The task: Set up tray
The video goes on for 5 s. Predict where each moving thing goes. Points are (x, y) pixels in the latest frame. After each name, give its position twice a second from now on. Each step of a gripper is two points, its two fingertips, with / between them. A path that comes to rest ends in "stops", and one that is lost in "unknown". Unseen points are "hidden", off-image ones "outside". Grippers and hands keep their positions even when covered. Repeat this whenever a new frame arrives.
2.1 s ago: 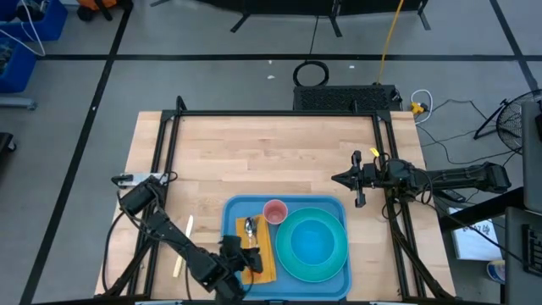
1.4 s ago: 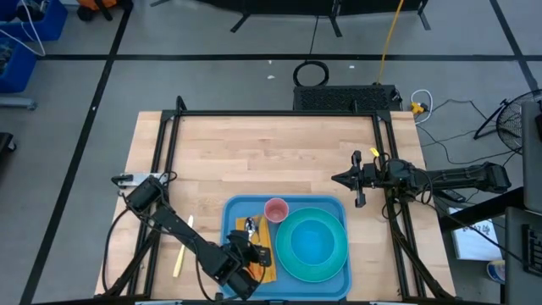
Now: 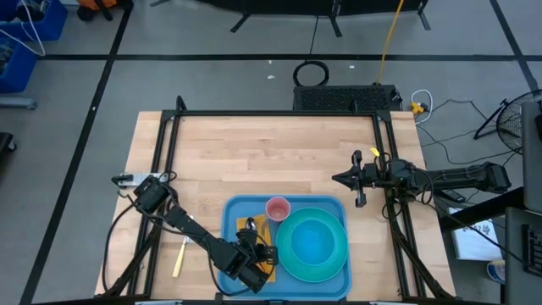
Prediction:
robot's left gripper: (265, 248)/(265, 248) (263, 248)/(265, 249) (260, 251)/(264, 251) (257, 251)/(265, 253) (253, 250)/(261, 252) (248, 246)/(255, 250) (211, 235)/(218, 241) (207, 216)/(213, 223) (221, 172)/(224, 180) (196, 169)/(201, 175) (201, 183)/(205, 188)

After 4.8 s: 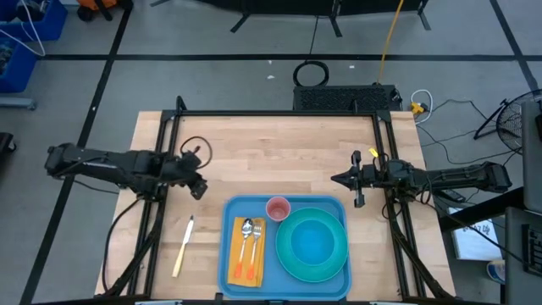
cream-handled knife: (183, 247) (183, 247) (183, 247) (183, 247) (183, 247) (184, 247) (187, 245) (195, 242) (218, 236) (229, 237) (232, 244)
robot's left gripper: (203, 176)/(208, 181) (199, 209)/(203, 212) (185, 244)/(188, 246) (170, 249)/(175, 252) (173, 250)/(183, 255) (173, 259)/(186, 266) (180, 260)/(185, 263) (189, 248)/(192, 249) (217, 242)/(221, 242) (231, 252)/(235, 252) (232, 264)/(236, 264)

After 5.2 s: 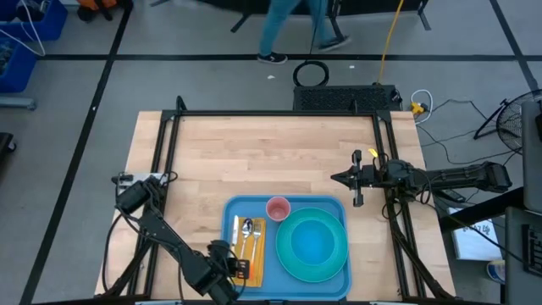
robot's left gripper: (230, 264)/(234, 264) (228, 263)/(232, 263) (229, 263)/(233, 264) (230, 261)/(235, 261) (228, 258)/(232, 260) (234, 263)/(237, 265) (239, 245)/(241, 249) (243, 182)/(243, 183) (237, 134)/(237, 134) (251, 157)/(251, 157) (226, 175)/(226, 175)

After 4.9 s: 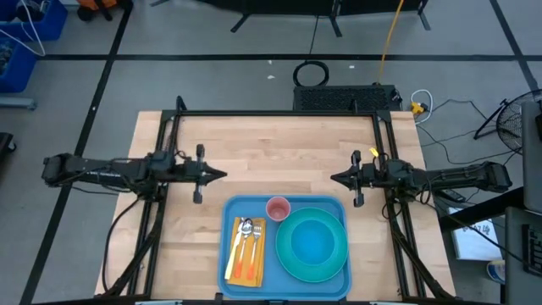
robot's left gripper: (229, 174)/(229, 174) (221, 178)/(221, 178) (217, 183)/(217, 183) (218, 184)/(218, 184) (219, 185)/(219, 186) (219, 185)/(219, 187) stops

